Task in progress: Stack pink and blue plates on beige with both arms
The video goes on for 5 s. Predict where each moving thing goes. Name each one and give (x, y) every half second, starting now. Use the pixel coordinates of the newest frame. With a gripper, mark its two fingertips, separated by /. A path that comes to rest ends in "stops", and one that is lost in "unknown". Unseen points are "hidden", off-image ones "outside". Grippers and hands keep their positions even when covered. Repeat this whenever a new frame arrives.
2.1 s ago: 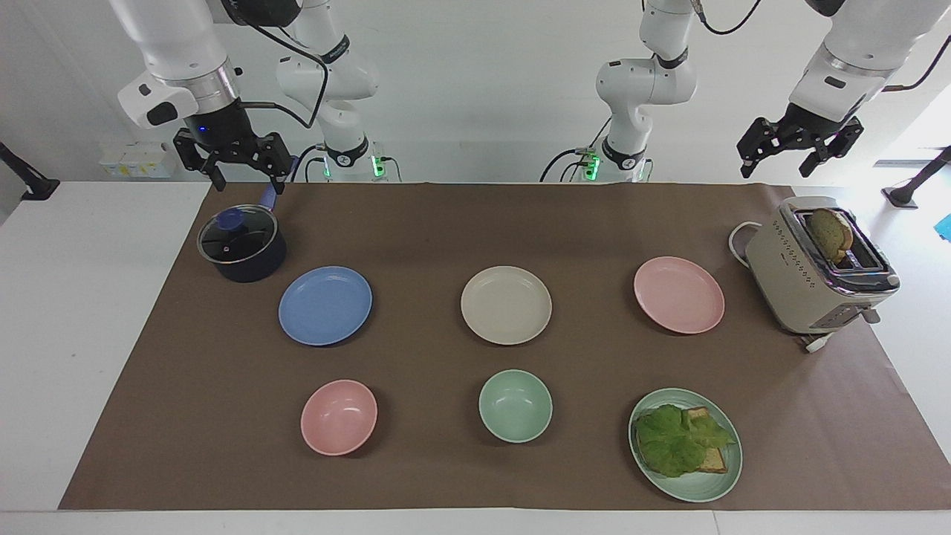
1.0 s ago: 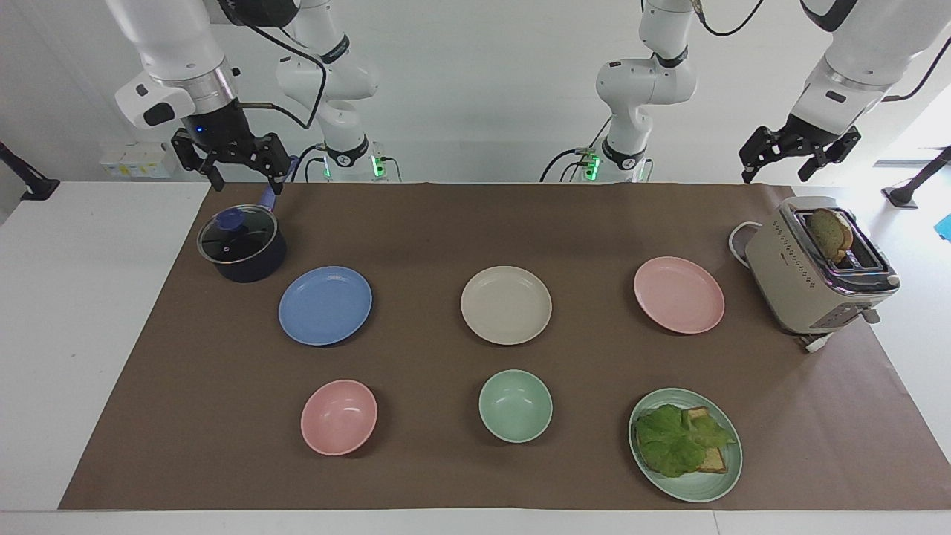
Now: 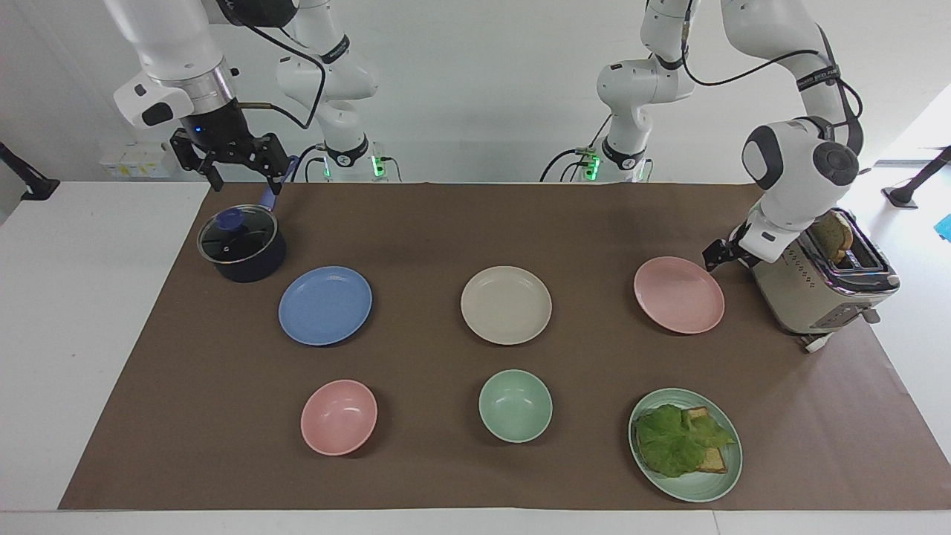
pink plate: (679, 294) (679, 294) (676, 290) (656, 274) (610, 255) (539, 262) (511, 291) (507, 300) stops
robot's left gripper: (712, 267)/(751, 263) (698, 286)/(732, 278) (705, 283)/(713, 281) (712, 257)/(714, 257) (649, 244)/(651, 244) (580, 255)/(582, 255) (552, 281)/(554, 281) (546, 285)/(564, 284) (553, 280)/(589, 278) (667, 251)/(710, 249) (729, 218)/(780, 217)
robot's right gripper: (221, 187)/(275, 190) (221, 187)/(275, 191) (221, 187)/(276, 191) (222, 188)/(276, 191) (222, 188)/(276, 191) (219, 188)/(273, 192) (219, 188)/(273, 192) (219, 188)/(273, 192) (219, 188)/(273, 192) (220, 199)/(274, 203) (242, 244)/(291, 247)

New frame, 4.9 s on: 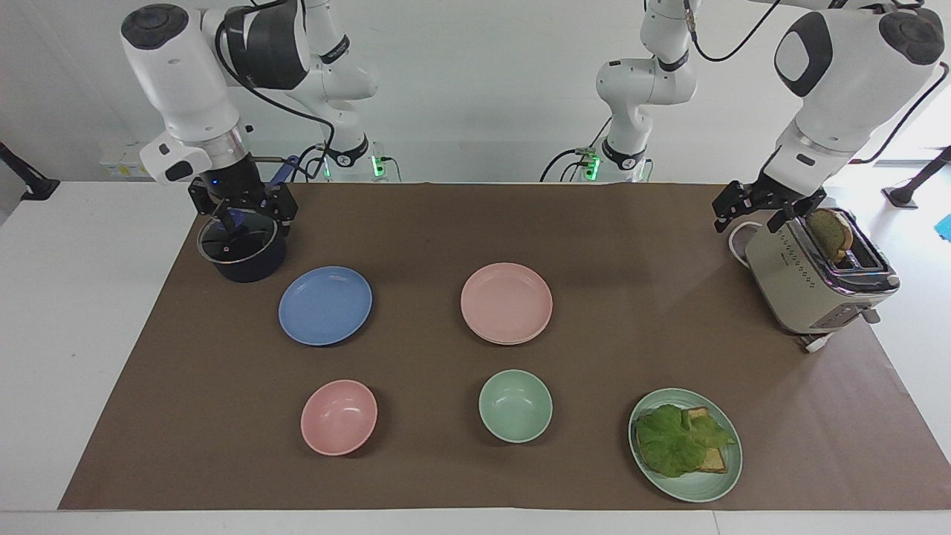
blue plate: (325, 305) (325, 305) (325, 305) (326, 305) (328, 305) (335, 305) (383, 288) (459, 297) (500, 295) stops
robot's left gripper: (722, 227)/(771, 227) (737, 198)/(788, 198) stops
robot's right gripper: (234, 230)/(284, 234) (262, 277)/(307, 279) (258, 304)/(300, 305) (259, 309)/(292, 308) (283, 312)/(289, 311) (288, 305)/(289, 305) (335, 290)/(336, 290) (418, 293)/(420, 293) (455, 294)/(457, 294) (459, 293)/(461, 293) (445, 299)/(468, 296)

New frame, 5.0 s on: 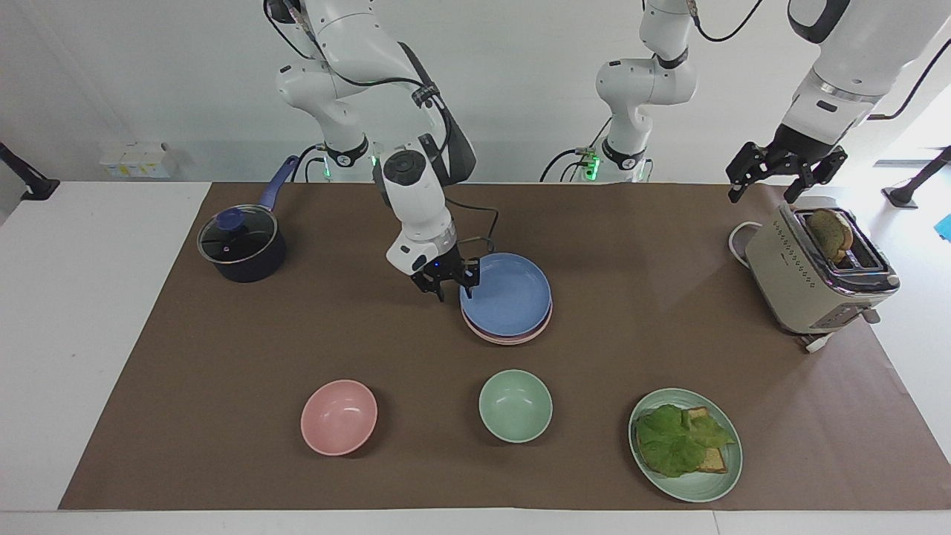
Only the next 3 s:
robot's right gripper: (444, 299)/(467, 296) (355, 286)/(398, 287) (260, 246)/(304, 251) (214, 193)/(264, 201) (210, 194)/(262, 202) (212, 193)/(264, 200) (220, 193)/(272, 199)

